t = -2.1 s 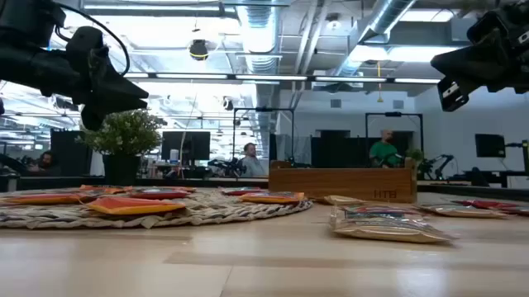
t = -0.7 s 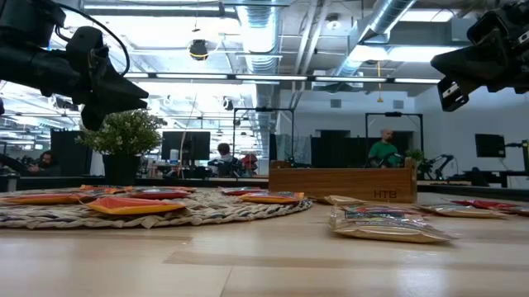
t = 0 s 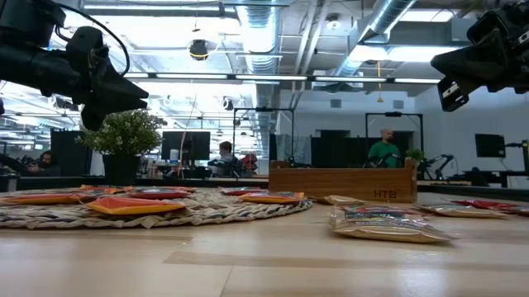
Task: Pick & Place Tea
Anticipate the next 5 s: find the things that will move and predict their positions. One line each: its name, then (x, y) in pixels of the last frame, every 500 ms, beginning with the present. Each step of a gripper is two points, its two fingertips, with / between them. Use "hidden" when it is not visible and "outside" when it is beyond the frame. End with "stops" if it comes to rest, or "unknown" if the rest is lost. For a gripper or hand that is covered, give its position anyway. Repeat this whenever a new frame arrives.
red tea packet: (486, 205) (486, 205) (486, 205) (486, 205) (486, 205) (486, 205) (486, 205) (486, 205) (488, 203) (486, 202) (487, 189)
robot's right gripper: (431, 64)/(431, 64) (427, 61)/(427, 61) (430, 19)/(430, 20) (479, 79)/(479, 79) (505, 117)/(505, 117) (489, 130)/(483, 136) (479, 165)/(477, 169) (468, 186)/(470, 188) (479, 207)/(481, 206) (484, 210)/(486, 209) (485, 193)/(485, 192)

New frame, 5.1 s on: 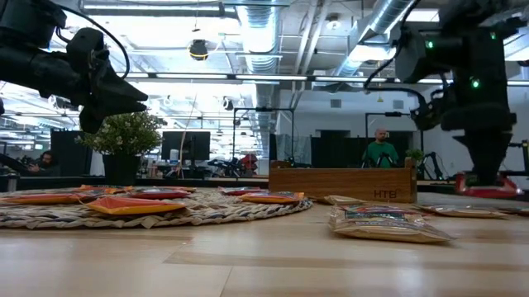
red tea packet: (488, 186) (437, 136) (387, 116) (381, 136) (381, 145) (383, 148) (382, 151) (385, 154) (390, 157) (395, 161) (396, 165)
robot's right gripper: (488, 185)/(488, 185) (427, 122)/(427, 122) (390, 121)/(390, 121) (378, 129)/(378, 129) (391, 139)/(391, 139) (384, 140)/(384, 140) (385, 141)/(385, 141) (388, 142)/(388, 142) (399, 151)/(399, 151) (398, 152)/(398, 152) (396, 156)/(398, 151)

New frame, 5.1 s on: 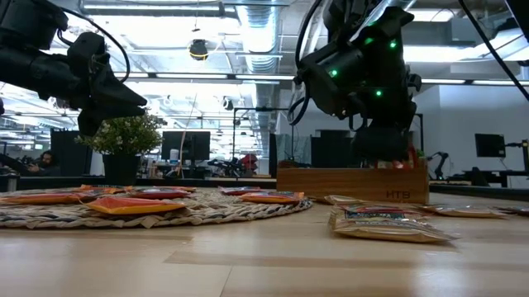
robot's right gripper: (396, 157)/(398, 151) (403, 151)/(406, 143) (387, 108)/(390, 104) (452, 61)/(448, 64) outside outside outside outside outside outside (430, 80)/(430, 80)

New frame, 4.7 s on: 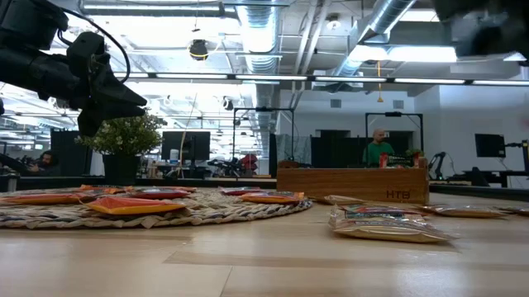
red tea packet: hidden hidden (391, 121) (398, 134) (404, 156) (405, 164) (403, 167) stops
robot's right gripper: outside (407, 90)/(407, 90) (394, 108)/(394, 108) (403, 118)/(403, 118) (403, 142)/(403, 142) (404, 147)/(404, 147) (407, 148)/(407, 144) (392, 137)/(393, 127) (393, 45)/(394, 47) (383, 21)/(380, 33) (357, 75)/(358, 89)

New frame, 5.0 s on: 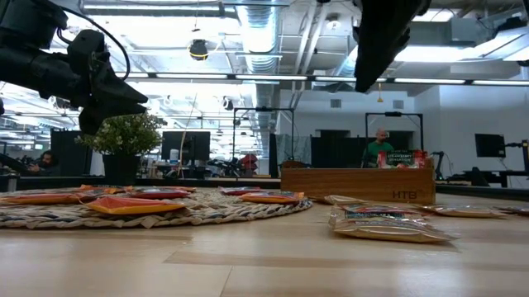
robot's right gripper: (357, 75)/(358, 90) (351, 122)/(353, 129) (384, 179)/(379, 176) (380, 199)/(376, 195) (385, 209)/(382, 205) (385, 207)/(385, 206) (387, 201)/(387, 201) (386, 193)/(386, 193) (393, 194)/(390, 192) (385, 198)/(379, 194) (383, 210)/(379, 208)

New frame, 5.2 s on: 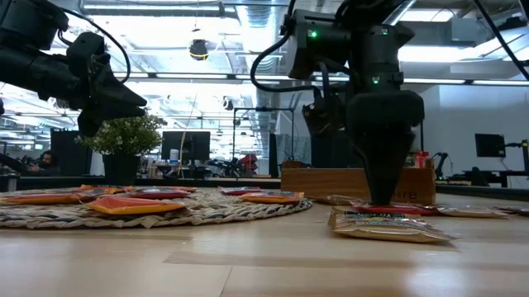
red tea packet: (394, 209) (390, 205) (388, 174) (399, 124) (408, 125) (397, 141) (389, 145) (398, 152) (407, 157) (406, 161) (402, 162)
robot's right gripper: (381, 209)/(378, 209) (379, 211)/(378, 210) (391, 186)/(391, 186) (400, 115)/(400, 115) (407, 123)/(407, 123) (401, 142)/(401, 142) (386, 135)/(386, 135) (393, 135)/(393, 134) (409, 142)/(409, 142) (402, 140)/(402, 140) (395, 139)/(395, 139)

